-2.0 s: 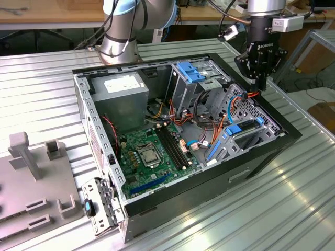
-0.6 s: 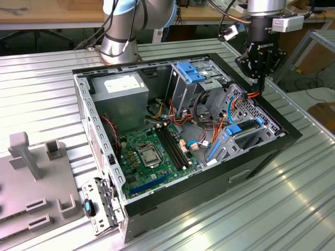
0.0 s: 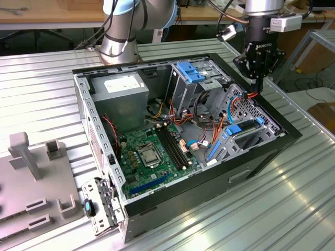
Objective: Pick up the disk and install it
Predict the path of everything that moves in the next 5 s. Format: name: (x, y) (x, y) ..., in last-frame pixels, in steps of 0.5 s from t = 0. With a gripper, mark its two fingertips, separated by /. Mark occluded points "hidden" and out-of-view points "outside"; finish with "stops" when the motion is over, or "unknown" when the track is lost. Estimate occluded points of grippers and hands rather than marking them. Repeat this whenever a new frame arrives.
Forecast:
multicolored SATA power cable: (237, 100) (238, 99) (239, 98) (240, 98) (242, 100) (242, 101) (241, 100) (234, 96) (231, 94) (230, 93) (233, 96)
gripper: (255, 90)/(257, 89) (259, 85)/(261, 84) (260, 79)/(262, 78) (262, 79)/(264, 78) (266, 83)/(268, 82) (267, 85)/(269, 84) (265, 85)/(267, 84) (258, 82)/(260, 81) (252, 78)/(254, 78) (250, 77)/(253, 77) (254, 81)/(257, 81)

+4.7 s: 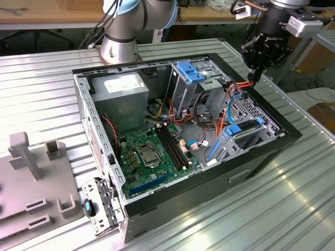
multicolored SATA power cable: (230, 94) (234, 97) (237, 101) (239, 104) stops
gripper: (252, 78)/(254, 78) (256, 82)/(259, 82) (262, 88)/(264, 88) (263, 90)/(266, 89) (263, 90)/(266, 90) (263, 90)/(266, 91) stops

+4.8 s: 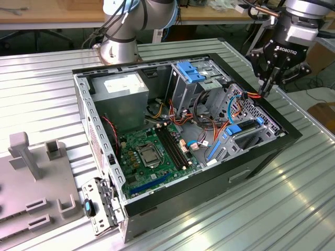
gripper: (262, 92)/(265, 93) (262, 92)/(265, 93) (261, 92)/(264, 94) (261, 93)/(263, 94) (260, 93)/(263, 94) (260, 93)/(262, 94) (259, 93)/(261, 95) (258, 94)/(260, 96) (261, 97)/(263, 99) (260, 98)/(262, 100) (260, 101)/(263, 103)

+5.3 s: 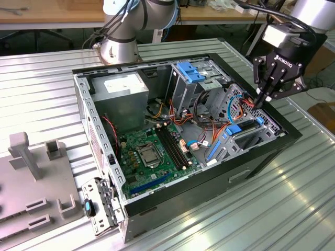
gripper: (260, 103)/(262, 105) (259, 104)/(261, 106) (258, 105)/(261, 107) (258, 106)/(261, 108) (257, 107)/(259, 109) (257, 109)/(259, 111) (256, 110)/(258, 112) (256, 110)/(258, 112) (256, 111)/(258, 113) stops

